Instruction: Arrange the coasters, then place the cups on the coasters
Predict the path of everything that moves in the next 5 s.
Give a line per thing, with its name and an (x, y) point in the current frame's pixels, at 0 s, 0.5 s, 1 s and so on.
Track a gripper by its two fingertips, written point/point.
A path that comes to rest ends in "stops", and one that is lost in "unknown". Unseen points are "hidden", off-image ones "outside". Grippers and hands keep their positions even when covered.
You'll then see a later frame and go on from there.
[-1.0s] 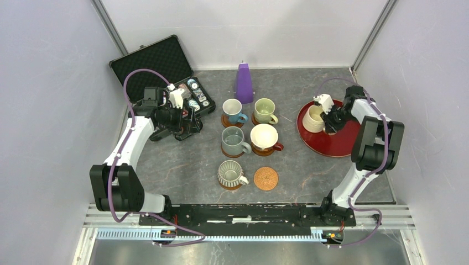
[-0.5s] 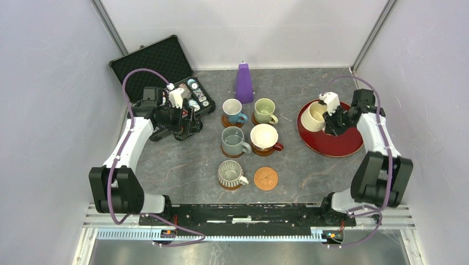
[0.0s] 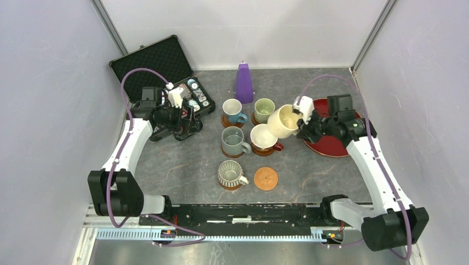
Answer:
cream mug: (284, 122) (265, 170) (267, 173) (268, 175) stops
robot's right gripper: (297, 134)/(298, 131) (281, 176)/(281, 173) (283, 178)/(284, 174) (284, 178)/(284, 175) (284, 178)/(284, 175) (283, 179)/(283, 176) (283, 179)/(283, 176) (283, 185)/(281, 171) (284, 176)/(282, 159) (290, 164)/(290, 159) (289, 171)/(289, 162)

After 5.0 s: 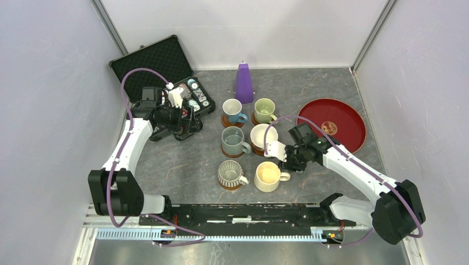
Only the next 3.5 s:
round red tray: (331, 127) (331, 127) (331, 127) (331, 127) (331, 127) (329, 131) (325, 135) (322, 139)
robot's right gripper: (289, 171)/(289, 162) (288, 176)/(288, 164) (288, 180)/(286, 166) (291, 168)/(292, 153) (309, 146)/(317, 134) (313, 145)/(322, 135) (308, 157)/(314, 146) (308, 162)/(314, 149)

